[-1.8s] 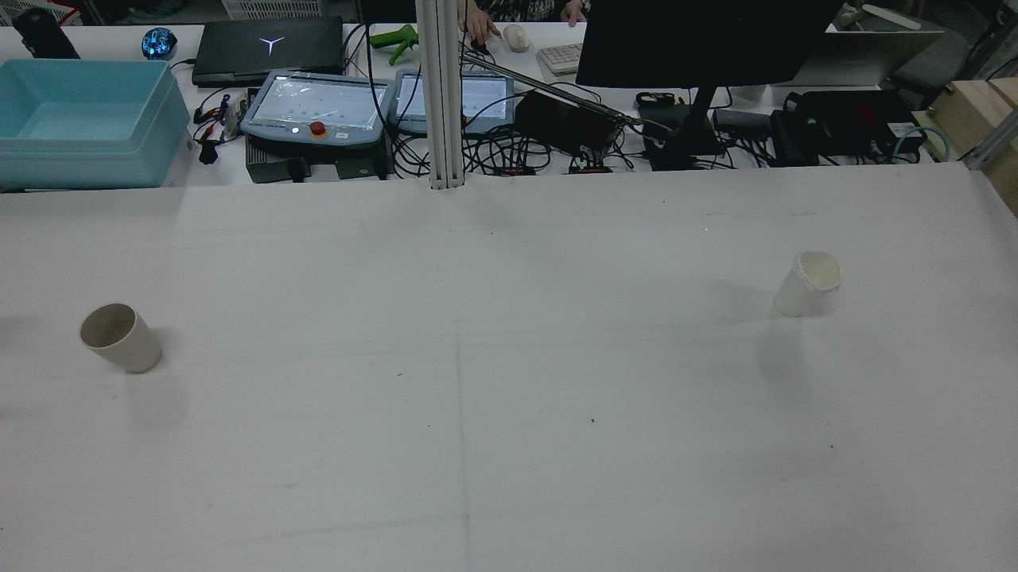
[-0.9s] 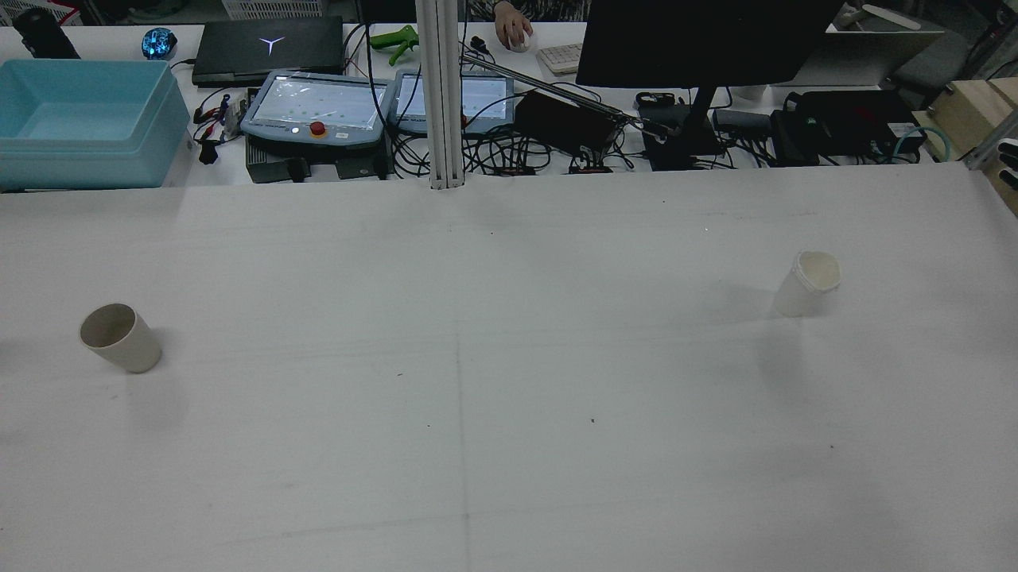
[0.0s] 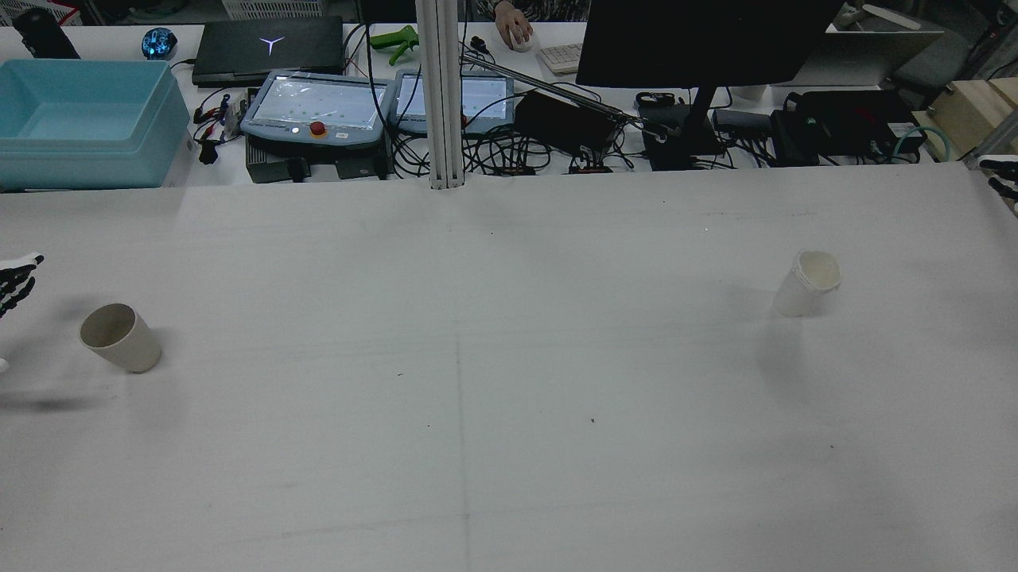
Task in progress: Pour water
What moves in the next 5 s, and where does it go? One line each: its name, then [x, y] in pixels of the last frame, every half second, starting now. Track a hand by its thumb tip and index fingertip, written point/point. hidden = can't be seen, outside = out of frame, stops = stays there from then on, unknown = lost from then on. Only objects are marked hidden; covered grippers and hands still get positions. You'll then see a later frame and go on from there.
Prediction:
beige paper cup: [121, 338] [121, 338] [121, 338] [120, 338] [122, 335] [121, 335] [118, 327] [116, 318] [110, 317] [95, 323] [63, 336]
white paper cup: [808, 283] [808, 283] [808, 283] [808, 283] [808, 283] [808, 283] [808, 283] [808, 283] [808, 283] [808, 283] [790, 271]
left robot hand: [6, 365]/[43, 257] [54, 344]/[78, 264] [90, 352]/[110, 262] [119, 359]/[136, 263] [138, 354]/[157, 276] [146, 350]/[150, 297] [147, 341]/[136, 295] [144, 329]/[136, 283] [137, 324]/[132, 277] [121, 330]/[117, 279] [89, 344]/[87, 291]
right robot hand: [1016, 194]/[978, 162] [1016, 191]/[982, 156] [1016, 190]/[983, 155] [1016, 189]/[985, 154] [1016, 187]/[990, 150] [1016, 182]/[998, 144] [1016, 194]/[990, 152] [974, 239]/[941, 184] [905, 298]/[874, 225] [852, 306]/[829, 233] [797, 285]/[784, 218]

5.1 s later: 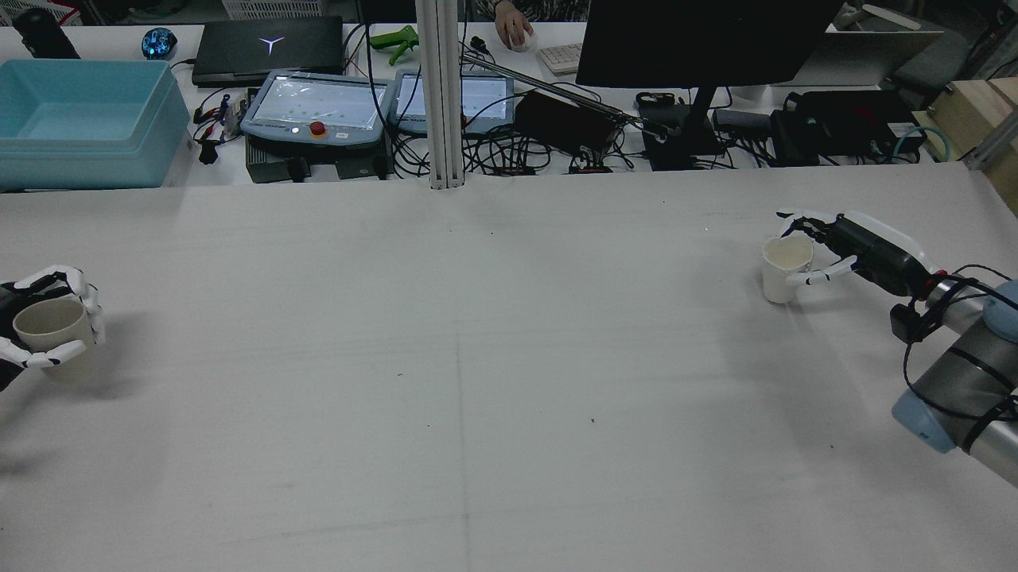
beige paper cup: [57, 338] [34, 349] [119, 312] [306, 293] [379, 303] [375, 298] [265, 295] [106, 326] [31, 346] [13, 354] [9, 358]
white paper cup: [786, 268] [785, 248] [842, 156] [790, 49] [567, 82] [458, 179] [703, 122] [906, 206] [947, 237] [926, 239] [911, 269]
left robot hand: [83, 346]/[81, 294] [60, 357]/[53, 306] [146, 317]/[137, 269] [331, 298]/[325, 253] [403, 307]/[399, 263] [401, 303]/[396, 260] [287, 298]/[282, 252] [128, 329]/[121, 283] [52, 350]/[49, 300] [32, 361]/[26, 310] [19, 362]/[37, 299]
right robot hand: [787, 281]/[776, 214] [800, 268]/[776, 220] [828, 167]/[819, 119] [772, 49]/[744, 20] [543, 89]/[522, 66] [411, 171]/[425, 131] [685, 126]/[692, 70] [897, 211]/[898, 164] [939, 239]/[939, 199] [918, 232]/[918, 205] [913, 240]/[901, 197]

